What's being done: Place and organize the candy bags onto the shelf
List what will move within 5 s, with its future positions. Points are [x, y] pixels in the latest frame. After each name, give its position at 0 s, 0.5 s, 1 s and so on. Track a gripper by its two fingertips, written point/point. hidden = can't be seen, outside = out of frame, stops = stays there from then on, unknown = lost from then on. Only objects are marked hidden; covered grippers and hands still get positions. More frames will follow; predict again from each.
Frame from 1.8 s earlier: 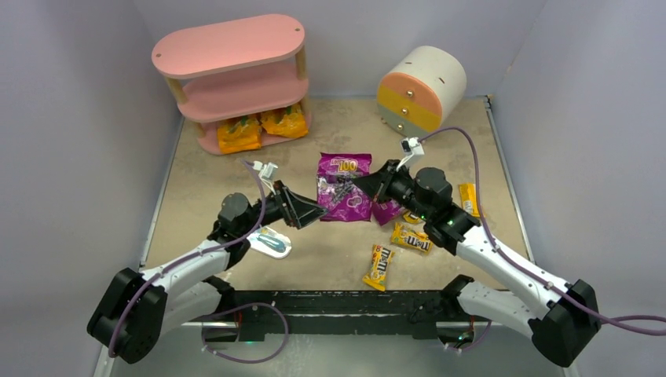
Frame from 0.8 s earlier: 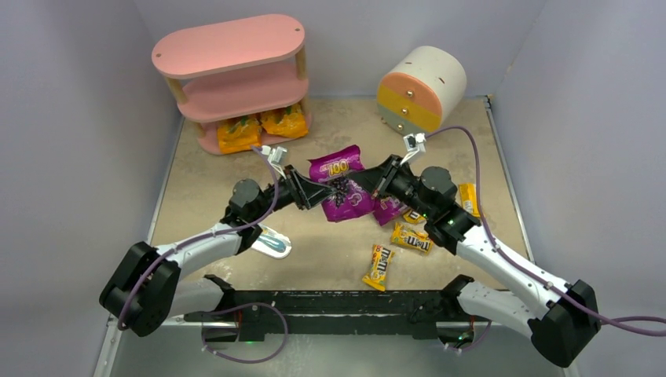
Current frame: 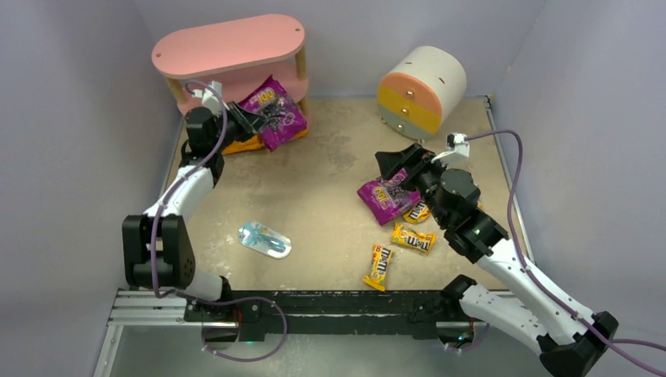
purple candy bag: [273, 112] [262, 98] [258, 93] [254, 90] [251, 88] [251, 87] [250, 88] [252, 85] [260, 83] [270, 80] [271, 80]
robot's left gripper: [266, 118]/[267, 117] [254, 99]/[255, 98] [248, 93]/[249, 92] [244, 86]/[245, 84] [233, 97]/[242, 83] [218, 104]/[237, 89] [233, 112]/[259, 101] [244, 90]/[250, 89] [257, 87]/[260, 87] [244, 80]/[263, 83] [229, 75]/[260, 77]
robot's right gripper: [378, 152]/[402, 160] [389, 154]/[414, 163] [390, 154]/[415, 163] [392, 154]/[417, 163] [391, 154]/[416, 163] [389, 156]/[413, 166] stops

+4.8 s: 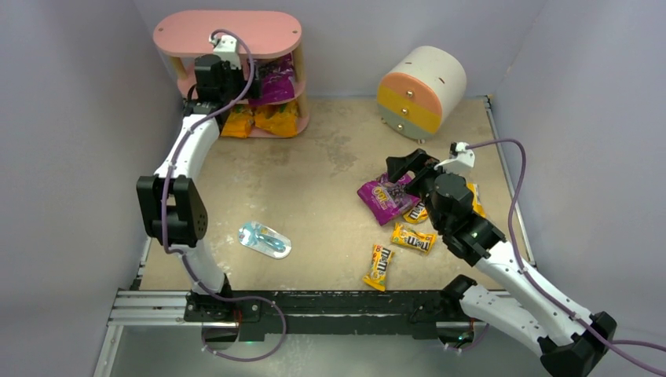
purple candy bag: [390, 196] [390, 196] [390, 196] [390, 196] [390, 195] [389, 189] [375, 150] [373, 150] [367, 149] [369, 155] [356, 168]
robot's left gripper: [233, 80]/[261, 82] [246, 104]/[273, 103] [293, 183]/[316, 186] [278, 208]/[304, 209] [270, 211]/[298, 211] [265, 208]/[294, 208] [275, 194]/[300, 199] [327, 181]/[342, 193] [346, 174]/[366, 186] [358, 171]/[374, 184] [354, 182]/[358, 184]
robot's right gripper: [389, 158]/[415, 168] [381, 172]/[411, 175] [380, 172]/[407, 156] [382, 183]/[381, 155] [378, 196]/[374, 174] [376, 188]/[376, 188] [368, 136]/[368, 136] [386, 132]/[386, 132] [375, 138]/[375, 138] [379, 145]/[379, 145] [391, 139]/[394, 160]

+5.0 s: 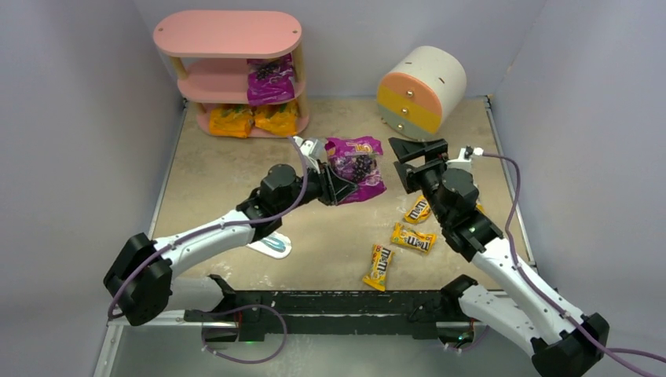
purple candy bag: [355, 169] [244, 119] [218, 97] [213, 89] [210, 85] [205, 87] [202, 84] [227, 82] [222, 84] stops
robot's left gripper: [352, 182]/[356, 183] [245, 129]/[250, 127] [213, 102]/[217, 99] [214, 98]/[216, 94] [206, 90]/[210, 85] [194, 102]/[203, 93] [191, 92]/[194, 90] [225, 86]/[228, 84] [201, 85]/[219, 78] [194, 88]/[217, 79] [180, 95]/[207, 83]
robot's right gripper: [392, 139]/[396, 160] [414, 143]/[434, 161] [426, 144]/[448, 163] [452, 143]/[470, 164] [445, 141]/[462, 163] [444, 142]/[460, 165] [441, 145]/[458, 167] [442, 144]/[459, 167] [444, 143]/[461, 166] [441, 142]/[458, 165] [447, 144]/[464, 168]

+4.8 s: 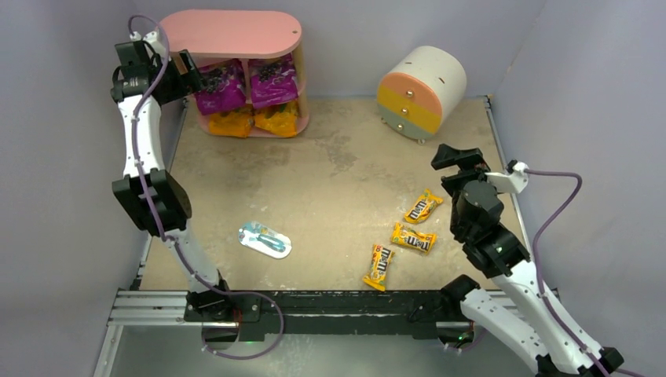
yellow M&M's packet: [379, 267] [379, 267] [379, 267] [379, 267] [379, 267] [379, 267] [379, 267] [378, 266] [377, 266] [375, 265] [370, 238]
robot's left gripper: [182, 94]/[208, 84] [220, 119]/[242, 108] [221, 105]/[242, 93] [222, 91]/[223, 91] [230, 84]/[232, 84] [232, 77]/[237, 78] [213, 62]/[238, 64] [227, 128]/[254, 121] [298, 205]/[319, 206] [315, 223]/[333, 228] [334, 228]/[345, 233]
robot's right gripper: [444, 144]/[462, 168] [443, 147]/[462, 169] [439, 147]/[460, 169] [433, 144]/[454, 165] [431, 143]/[453, 164] [431, 143]/[453, 164] [430, 143]/[451, 165] [414, 167]/[441, 180] [384, 244]/[409, 247] [378, 254]/[380, 254] [368, 210]/[369, 210]

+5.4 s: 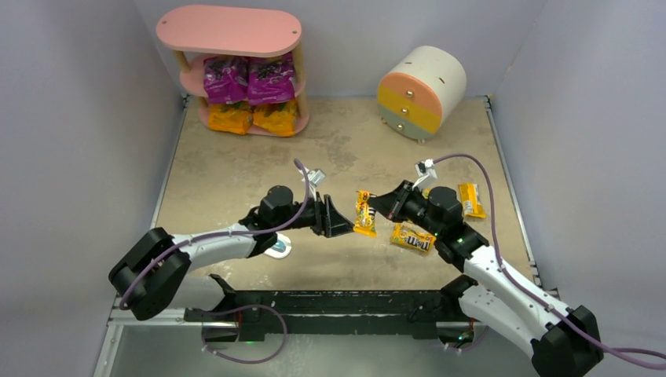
yellow M&M's packet: [365, 213] [367, 212] [367, 208] [362, 203] [324, 97] [294, 60] [268, 29] [269, 26] stops
robot's left gripper: [347, 223]/[356, 228] [346, 212]/[356, 219] [364, 218]/[365, 219] [359, 219]/[360, 220] [326, 112]/[327, 112] [275, 36]/[277, 37] [267, 35]/[271, 36] [260, 32]/[270, 34] [245, 28]/[262, 29] [233, 25]/[261, 27] [223, 81]/[257, 79]
robot's right gripper: [369, 200]/[369, 200] [373, 200]/[374, 200] [369, 195]/[370, 195] [381, 175]/[400, 181] [411, 172]/[438, 183] [414, 181]/[443, 192] [419, 190]/[447, 203] [419, 190]/[447, 204] [417, 189]/[444, 204] [414, 189]/[442, 203] [406, 195]/[433, 209]

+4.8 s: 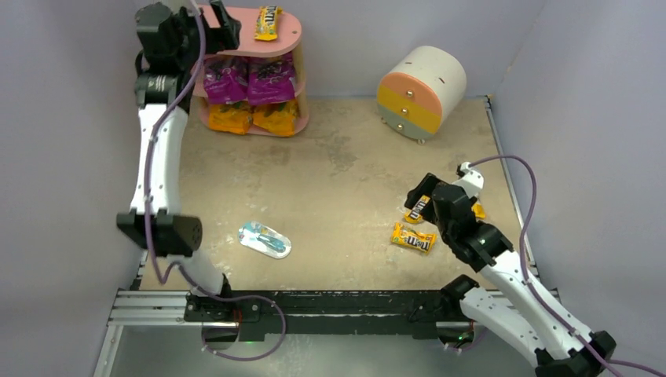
yellow M&M's packet: [423, 206] [422, 206] [419, 204] [414, 192] [393, 180] [381, 175] [330, 121] [262, 50] [215, 20] [219, 20] [230, 21]
robot's left gripper: [205, 24]/[240, 23] [261, 164]/[287, 161] [267, 183]/[293, 180] [299, 183]/[319, 186] [353, 199]/[368, 209] [372, 188]/[383, 193] [374, 181]/[377, 182] [271, 74]/[276, 75] [213, 24]/[217, 25] [223, 29]/[226, 30] [231, 29]/[234, 30]
robot's right gripper: [410, 193]/[438, 206] [419, 195]/[443, 210] [421, 203]/[428, 208] [421, 192]/[421, 192] [401, 177]/[401, 177] [388, 175]/[388, 175] [383, 171]/[392, 178] [401, 170]/[426, 182] [406, 175]/[433, 187] stops

